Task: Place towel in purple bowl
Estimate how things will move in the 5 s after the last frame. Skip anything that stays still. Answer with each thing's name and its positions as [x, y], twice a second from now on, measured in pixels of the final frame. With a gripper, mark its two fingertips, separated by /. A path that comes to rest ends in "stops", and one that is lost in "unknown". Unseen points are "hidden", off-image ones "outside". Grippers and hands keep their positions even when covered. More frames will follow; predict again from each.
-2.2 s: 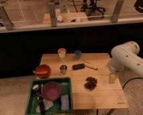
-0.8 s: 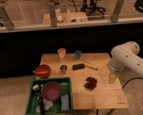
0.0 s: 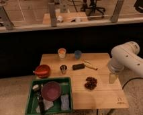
robot's right gripper: [110, 83]/[106, 67] [110, 83]/[106, 67] [107, 86]/[101, 69] [97, 98]/[84, 81] [95, 101]/[82, 84] [86, 99]/[71, 85] [69, 103]/[53, 92] [61, 104]/[51, 95] [62, 105]/[51, 95] [63, 108]/[57, 95] [62, 108]/[57, 95]

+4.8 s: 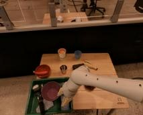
purple bowl: [51, 91] [51, 91] [51, 91] [50, 90] [49, 90] [49, 90] [49, 90] [49, 89] [48, 89] stops
robot's right gripper: [62, 108]/[57, 95] [60, 109]/[57, 95] [59, 109]/[56, 96] [59, 110]/[55, 97] [60, 109]/[56, 95] [59, 109]/[55, 95] [61, 107]/[58, 94] [60, 108]/[57, 95] [56, 108]/[53, 96] [54, 109]/[51, 96] [55, 110]/[50, 97]

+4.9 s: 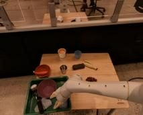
purple bowl: [47, 88] [47, 88] [47, 88] [48, 88] [49, 88] [49, 89] [49, 88] [51, 87] [53, 87] [54, 87] [55, 87]
robot's right gripper: [54, 110]/[49, 97] [55, 110]/[49, 97] [51, 110]/[44, 99] [51, 111]/[43, 100] [50, 112]/[41, 102] [50, 112]/[40, 102] [50, 111]/[41, 101] [50, 110]/[42, 99] [49, 109]/[41, 99] [48, 109]/[41, 99] [46, 106]/[43, 102]

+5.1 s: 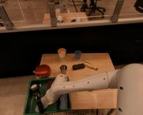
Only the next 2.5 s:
robot's right gripper: [46, 105]/[44, 103] [47, 103]/[46, 102] [50, 104]/[49, 103] [52, 107]/[50, 103] [53, 112]/[45, 99] [53, 111]/[43, 97]

